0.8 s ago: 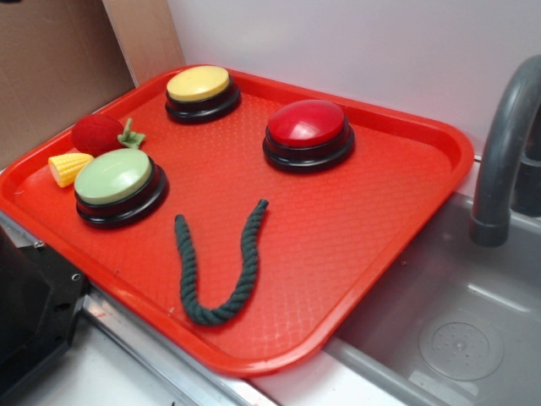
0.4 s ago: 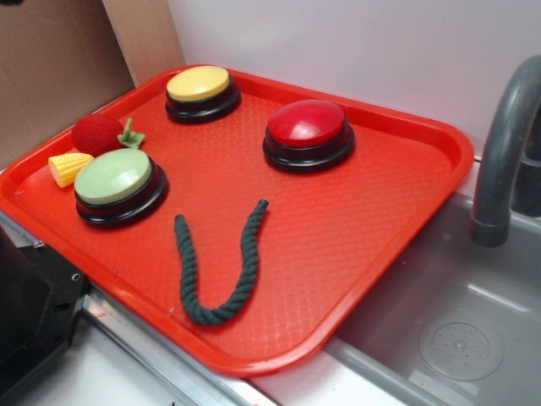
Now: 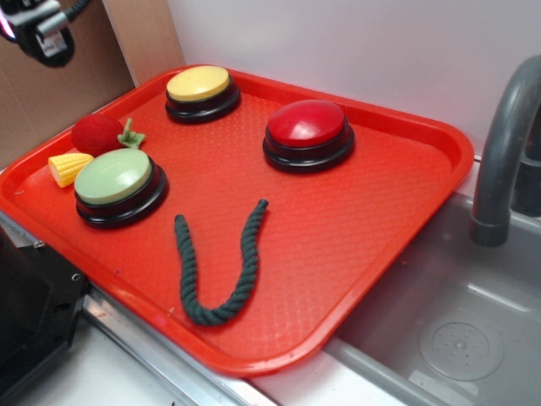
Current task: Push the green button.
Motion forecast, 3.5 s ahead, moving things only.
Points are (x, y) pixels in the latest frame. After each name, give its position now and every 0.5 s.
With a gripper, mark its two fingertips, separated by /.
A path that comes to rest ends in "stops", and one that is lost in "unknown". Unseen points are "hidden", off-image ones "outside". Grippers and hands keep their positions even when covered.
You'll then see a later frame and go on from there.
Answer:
robot's right gripper: (29, 36)/(63, 51) (88, 108)/(115, 134) (101, 145)/(126, 173) (111, 151)/(137, 179) (98, 110)/(127, 137) (93, 94)/(123, 120) (82, 76)/(113, 100) (75, 67)/(108, 90)

